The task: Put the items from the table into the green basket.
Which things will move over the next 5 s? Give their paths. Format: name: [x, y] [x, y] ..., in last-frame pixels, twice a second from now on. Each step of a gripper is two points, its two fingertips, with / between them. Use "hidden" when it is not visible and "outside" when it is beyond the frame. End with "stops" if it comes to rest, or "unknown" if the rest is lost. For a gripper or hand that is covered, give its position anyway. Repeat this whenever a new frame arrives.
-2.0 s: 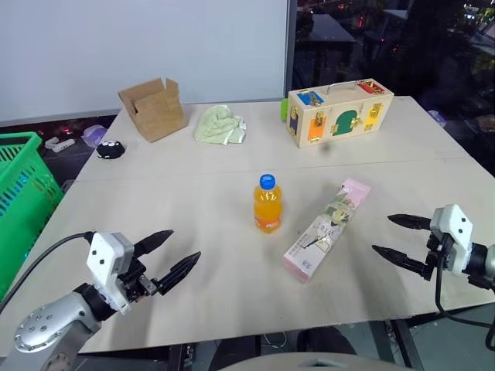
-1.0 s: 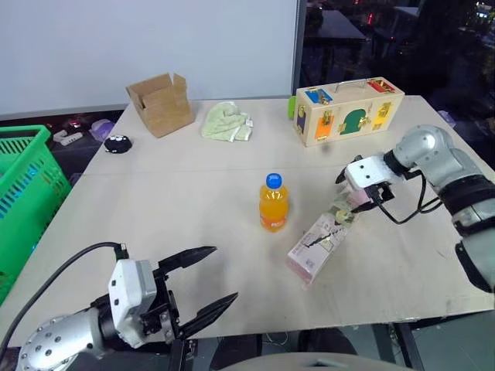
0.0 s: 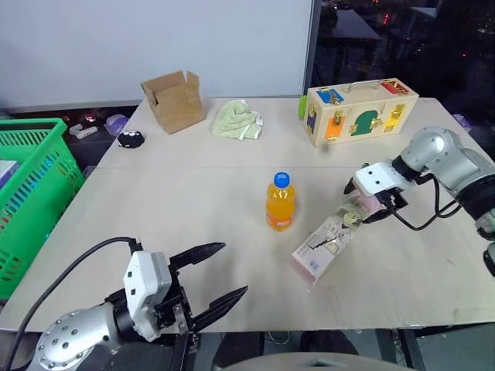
pink toy package: [338, 233] [340, 232] [340, 225] [340, 162] [254, 153] [234, 162] [87, 142] [12, 193] [5, 199] [4, 184] hidden
orange drink bottle with blue cap: [281, 203] [282, 203] [284, 203] [282, 202] [280, 204] [280, 204] [283, 202] [295, 204] [307, 206] [313, 207] [293, 204]
left gripper: [226, 244]/[248, 287] [226, 245]/[249, 286] [225, 243]/[249, 285] [224, 201]/[251, 231] [244, 164]/[276, 188] [240, 169]/[272, 184] [97, 135]/[124, 139] outside outside outside outside
right gripper: [344, 193]/[362, 223] [345, 204]/[360, 228] [354, 207]/[358, 223] [346, 199]/[343, 216] [283, 193]/[277, 210] [271, 199]/[263, 222] [259, 156]/[253, 192] [220, 161]/[216, 202] [209, 139]/[197, 178] [197, 111]/[177, 149] [196, 101]/[172, 140]

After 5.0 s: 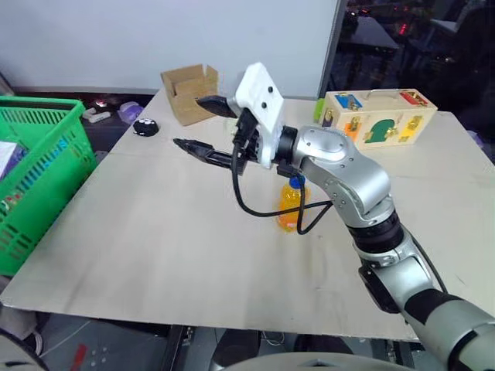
orange drink bottle with blue cap: [293, 204] [281, 205] [279, 203] [295, 199] [292, 198] [284, 196] [236, 143] hidden hidden hidden [8, 259]
left gripper: outside [142, 170]/[169, 186] [247, 190]/[265, 214] [269, 189]/[284, 213] [283, 185]/[298, 209] [272, 188]/[286, 210] [234, 150]/[251, 161] outside outside outside outside
right gripper: [196, 101]/[172, 140] [281, 153]/[267, 188] [335, 181]/[321, 215] [343, 188]/[327, 220] [346, 190]/[328, 221] [349, 202]/[330, 231] [319, 164]/[299, 196] [269, 157]/[255, 197] [224, 153]/[215, 199] [187, 149]/[182, 201] [193, 140]/[185, 192]

